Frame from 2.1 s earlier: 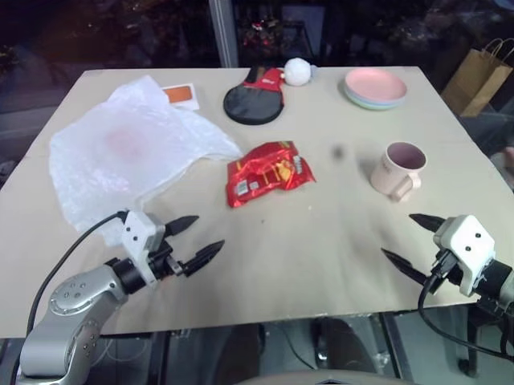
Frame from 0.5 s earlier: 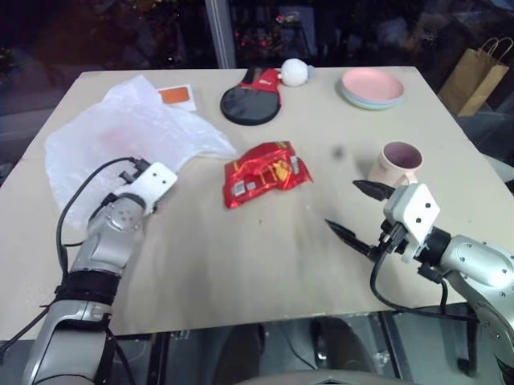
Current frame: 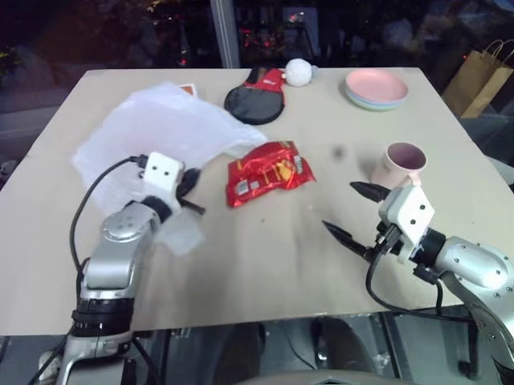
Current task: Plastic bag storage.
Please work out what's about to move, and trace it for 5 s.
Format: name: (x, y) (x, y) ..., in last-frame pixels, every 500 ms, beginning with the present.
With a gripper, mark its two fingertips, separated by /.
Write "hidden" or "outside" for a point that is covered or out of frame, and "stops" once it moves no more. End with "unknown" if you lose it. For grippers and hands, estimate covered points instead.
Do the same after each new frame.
white plastic bag: (159, 156) (157, 159) (157, 170) (155, 168) (154, 166) (153, 164) (151, 164) (152, 160) (157, 158) (164, 160) (172, 163)
red snack packet: (267, 172) (267, 172) (267, 172) (267, 172) (267, 172) (267, 172) (267, 172) (267, 172) (269, 169) (274, 165) (278, 160)
left gripper: (197, 168)/(201, 171) (172, 132)/(176, 135) (185, 146)/(187, 149) (174, 165)/(184, 172) (170, 173)/(189, 185) (165, 181)/(194, 198) (172, 181)/(187, 189) (162, 159)/(168, 161) (165, 142)/(170, 144) (183, 143)/(186, 146) (201, 144)/(203, 147)
right gripper: (322, 221)/(349, 184) (308, 221)/(333, 183) (273, 188)/(297, 154) (280, 198)/(303, 164) (287, 209)/(309, 171) (295, 219)/(315, 178) (296, 220)/(315, 177) (294, 216)/(315, 176) (296, 200)/(313, 169) (302, 176)/(312, 159) (308, 152)/(311, 148)

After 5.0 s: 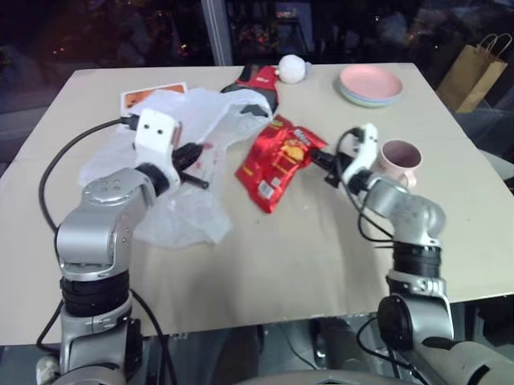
white plastic bag: (172, 163) (196, 159) (202, 160) (215, 162) (223, 163) (206, 172) (195, 168) (199, 164) (199, 164) (197, 162) (196, 160)
red snack packet: (278, 160) (299, 156) (294, 135) (275, 131) (255, 146) hidden (225, 164) (228, 162) (228, 162) (226, 162) (220, 164)
pink mug: (398, 170) (398, 170) (398, 170) (398, 170) (398, 170) (398, 170) (398, 170) (398, 170) (398, 170) (337, 153) (262, 150)
left gripper: (201, 144)/(203, 147) (223, 136)/(225, 139) (242, 140)/(245, 143) (246, 119)/(248, 122) (254, 107)/(256, 110) (271, 137)/(273, 140) (250, 134)/(252, 137) (252, 128)/(254, 131) (255, 127)/(256, 130) (249, 119)/(251, 123) (239, 103)/(241, 106)
right gripper: (308, 152)/(311, 148) (329, 150)/(332, 146) (326, 131)/(328, 128) (303, 130)/(306, 127) (274, 147)/(277, 144) (248, 151)/(255, 146) (286, 152)/(309, 143) (380, 159)/(408, 151) (399, 184)/(418, 178) (350, 170)/(354, 167) (262, 166)/(265, 163)

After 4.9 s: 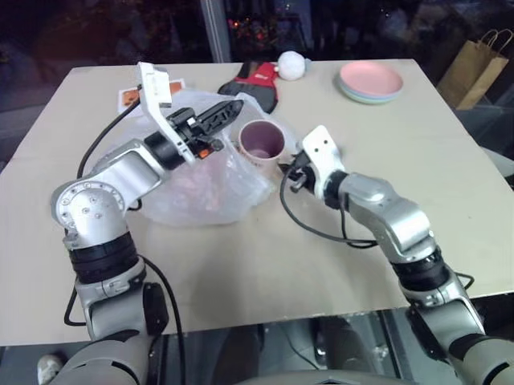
white plastic bag: (197, 159) (193, 164) (189, 168) (187, 170) (193, 171) (198, 172) (202, 163) (233, 148) (249, 60) (286, 136) (294, 158)
red snack packet: (218, 164) (225, 163) (221, 164) (219, 164) (221, 163) (223, 163) (231, 162) (249, 158) (277, 88) (297, 147) (299, 161)
pink mug: (262, 150) hidden hidden hidden hidden (149, 181) (153, 178) hidden hidden (275, 123) (273, 124)
left gripper: (242, 99)/(243, 103) (230, 116)/(232, 120) (227, 124)/(229, 127) (227, 142)/(230, 147) (226, 209)/(237, 223) (230, 262)/(249, 281) (267, 206)/(270, 209) (193, 106)/(198, 108) outside (245, 159)/(247, 162) (209, 195)/(226, 207)
right gripper: (278, 165)/(281, 163) (198, 169)/(201, 166) (245, 162)/(260, 154) (272, 155)/(291, 143) (288, 145)/(298, 139) (304, 139)/(307, 136) (308, 145)/(311, 142) (328, 115)/(331, 112) outside (366, 180)/(369, 177) (375, 229)/(397, 208)

